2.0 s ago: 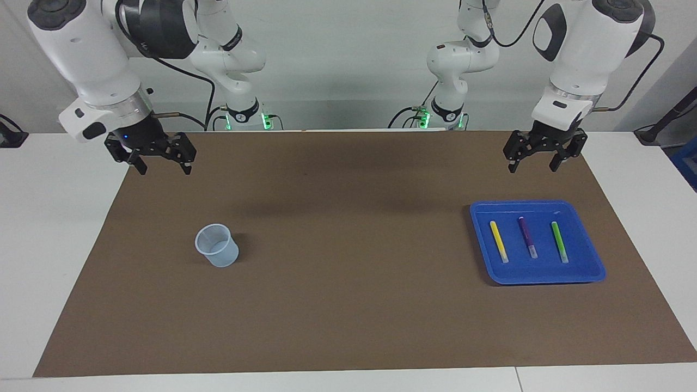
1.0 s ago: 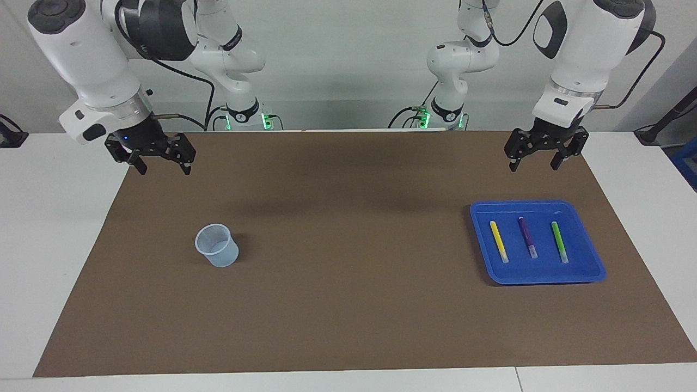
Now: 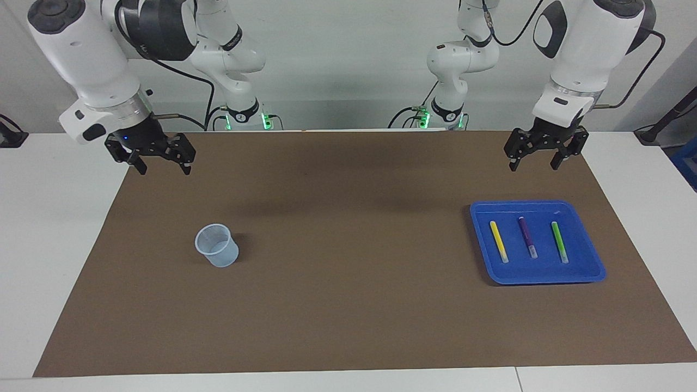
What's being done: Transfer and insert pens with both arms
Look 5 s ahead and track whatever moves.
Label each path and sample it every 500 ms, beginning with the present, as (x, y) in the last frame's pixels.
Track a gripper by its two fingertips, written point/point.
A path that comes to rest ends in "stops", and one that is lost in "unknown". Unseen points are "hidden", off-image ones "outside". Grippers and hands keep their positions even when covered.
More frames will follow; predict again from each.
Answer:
robot's left gripper: (515, 169)/(554, 167) (519, 168)/(557, 166) (527, 166)/(565, 163) (535, 175)/(573, 172) (539, 177)/(579, 175) (537, 175)/(575, 173) (525, 172)/(556, 168) (519, 194)/(549, 191) (512, 213)/(544, 212) (504, 235)/(533, 235) (499, 240)/(527, 241)
robot's right gripper: (145, 170)/(186, 171) (146, 170)/(187, 171) (145, 170)/(186, 171) (148, 170)/(189, 170) (148, 170)/(189, 170) (149, 170)/(189, 170) (156, 160)/(197, 159) stops

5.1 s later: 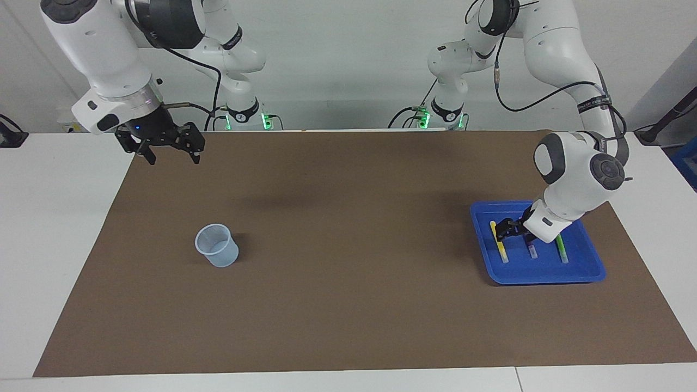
yellow pen: (499, 242) (499, 242) (499, 242) (499, 242) (499, 242) (499, 242) (501, 241) (506, 238) (502, 229) (483, 216) (465, 211)
robot's left gripper: (499, 241)/(527, 241) (490, 241)/(515, 242) (492, 241)/(513, 241) (491, 244)/(510, 244) (493, 245)/(508, 245) (493, 245)/(507, 245) (497, 245)/(502, 245) (507, 243)/(512, 243) (504, 233)/(508, 232) (484, 220)/(487, 218) (458, 212)/(459, 209)
robot's right gripper: (155, 160)/(196, 160) (155, 160)/(196, 160) (155, 160)/(196, 160) (155, 160)/(196, 160) (155, 160)/(196, 160) (155, 160)/(196, 160) (154, 160)/(195, 160) (154, 160)/(195, 159) (179, 156)/(218, 152) (232, 168)/(268, 160) (289, 172)/(320, 167)

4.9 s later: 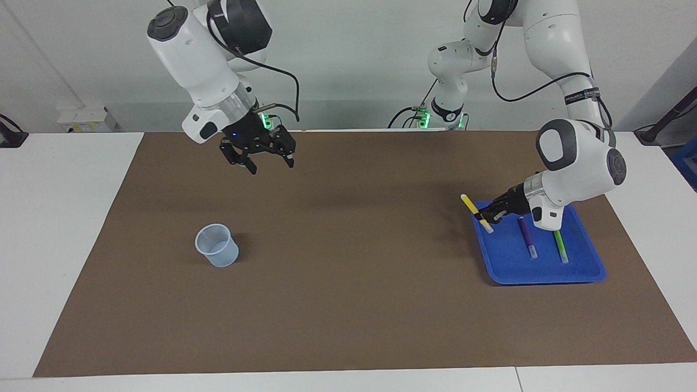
yellow pen: (476, 213) (439, 204) (412, 197) (401, 194) (388, 191) (386, 190) (385, 189) (384, 188) (384, 188) (384, 196) (379, 222)
robot's left gripper: (467, 215)/(469, 212) (440, 209)/(441, 205) (413, 202)/(414, 197) (394, 196)/(394, 191) (390, 195)/(391, 190) stops
robot's right gripper: (276, 170)/(309, 165) (311, 183)/(340, 179) (348, 192)/(373, 187) (368, 191)/(390, 186) (371, 191)/(390, 187) (377, 190)/(383, 189) (380, 190)/(380, 190) (372, 191)/(387, 188) (371, 190)/(390, 186) (377, 186)/(394, 182) (378, 187)/(392, 184)

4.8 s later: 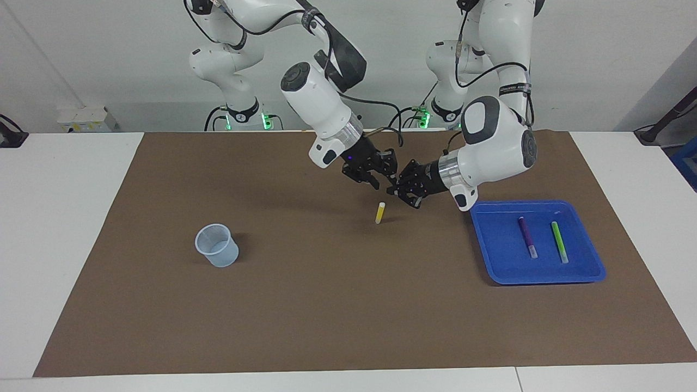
yellow pen: (380, 213) (378, 242) (378, 245) (378, 245) (378, 245) (378, 245) (378, 245) (378, 245) (377, 245) (376, 247) (352, 246)
robot's left gripper: (389, 194)/(389, 193) (389, 195)/(389, 195) (391, 197)/(391, 196) (408, 197)/(408, 197) (423, 198)/(423, 198) (456, 211)/(456, 211) (474, 225)/(475, 223) (501, 232)/(514, 223) (512, 235)/(536, 229) (526, 243)/(554, 239) (534, 251)/(563, 248)
robot's right gripper: (377, 187)/(393, 183) (376, 190)/(387, 187) (344, 207)/(357, 203) (320, 235)/(332, 234) (334, 247)/(346, 248) (353, 261)/(371, 263) (371, 260)/(387, 262) (370, 261)/(384, 262) (373, 263)/(380, 264) (373, 264)/(380, 264) (347, 268)/(355, 268)

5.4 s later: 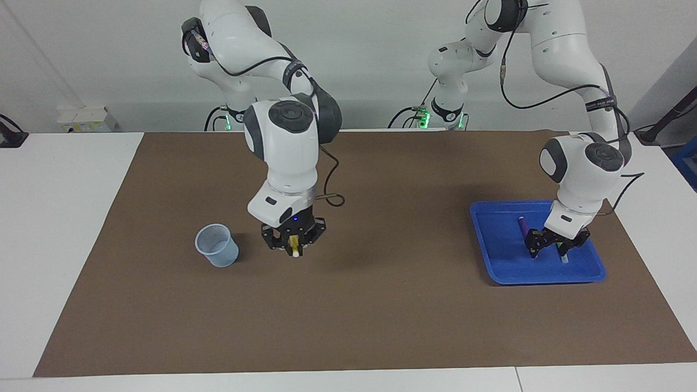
yellow pen: (294, 237) (242, 226) (220, 224) (216, 221) (197, 227) (181, 246) (204, 254) (213, 255) (214, 251) stops
purple pen: (528, 237) (528, 237) (528, 237) (528, 237) (528, 237) (528, 237) (524, 234) (511, 226) (497, 217) (486, 210) (474, 205)
robot's left gripper: (534, 257)/(561, 255) (531, 251)/(554, 250) (528, 246)/(547, 245) (526, 244)/(544, 243) (527, 245)/(538, 244) (528, 245)/(534, 245) (522, 244)/(527, 244) (513, 233)/(517, 232) (501, 225)/(503, 223) (489, 219)/(491, 216) (478, 214)/(479, 209)
robot's right gripper: (288, 252)/(296, 251) (233, 243)/(242, 243) (201, 255)/(210, 256) (211, 230)/(219, 233) (174, 238)/(182, 243) (175, 263)/(184, 266) (198, 272)/(208, 274) (204, 270)/(213, 272) (205, 267)/(213, 269) stops

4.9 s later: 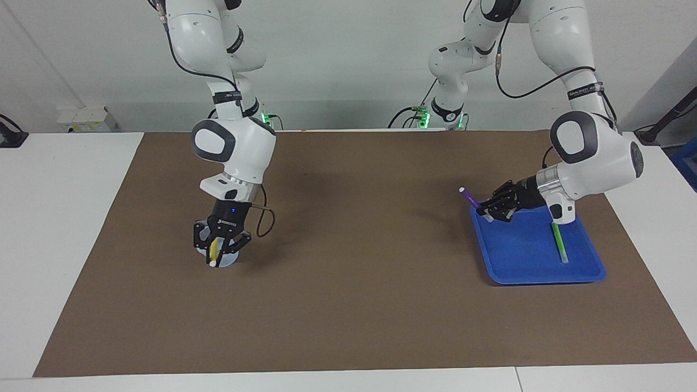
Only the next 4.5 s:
purple pen: (476, 205) (464, 204) (445, 201) (415, 197) (405, 199) (394, 198) (392, 197) (393, 195) (390, 193) (385, 192)
robot's left gripper: (480, 214)/(481, 210) (469, 212)/(469, 208) (449, 208)/(449, 203) (418, 204)/(418, 198) (405, 206)/(404, 200) (394, 204)/(394, 198) (395, 204)/(395, 198) (395, 202)/(395, 196) (389, 199)/(389, 194) (387, 200)/(386, 194)
robot's right gripper: (207, 263)/(215, 265) (202, 259)/(222, 264) (193, 248)/(231, 257) (199, 222)/(241, 225) (220, 195)/(260, 193) (249, 187)/(286, 177) (284, 187)/(316, 172) (334, 189)/(364, 179) (355, 191)/(380, 185) (354, 199)/(378, 195)

